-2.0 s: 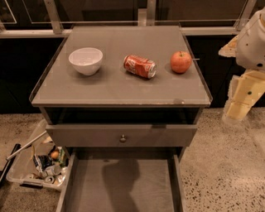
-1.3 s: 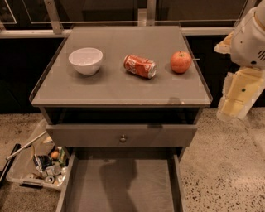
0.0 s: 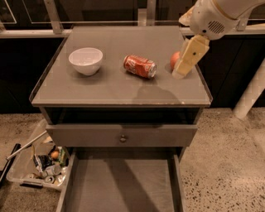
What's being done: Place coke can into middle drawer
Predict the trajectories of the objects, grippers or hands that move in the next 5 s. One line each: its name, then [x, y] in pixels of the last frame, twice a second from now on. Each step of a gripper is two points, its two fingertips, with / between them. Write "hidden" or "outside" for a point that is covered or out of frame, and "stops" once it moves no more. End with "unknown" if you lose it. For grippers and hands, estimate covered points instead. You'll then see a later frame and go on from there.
robot gripper: [177, 77]/[179, 21] [165, 69]/[168, 18] [155, 71]/[159, 24] [146, 75]/[150, 33] [143, 78]/[146, 38] [139, 80]/[142, 40] [130, 84]/[131, 47] [132, 86]/[134, 49] [137, 91]/[143, 53] [131, 88]/[136, 54] [128, 85]/[132, 56]

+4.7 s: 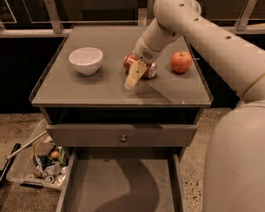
red coke can: [140, 67] [140, 69] [140, 71] [140, 71] [140, 71] [141, 72] [146, 75] [155, 79] [167, 97] [161, 128] [154, 149]
robot gripper: [128, 87]/[133, 54] [128, 84]/[132, 57] [128, 81]/[130, 60] [128, 79]/[130, 61] [128, 79]/[130, 61] [128, 81]/[130, 62] [131, 83]/[135, 62] [137, 87]/[142, 64] [147, 106]/[152, 80] [140, 136]/[147, 109] [133, 157]/[140, 130]

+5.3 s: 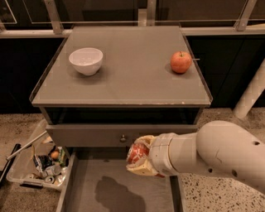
red coke can: [148, 161] [144, 165] [145, 172] [145, 177] [143, 176] [140, 175] [137, 175] [134, 177] [132, 176] stops
robot gripper: [128, 168]/[135, 142] [126, 172]/[133, 147] [128, 177]/[135, 157] [129, 180]/[136, 163] [127, 179]/[134, 162] [125, 178]/[133, 162] [123, 178]/[131, 162] [121, 179]/[129, 164] stops

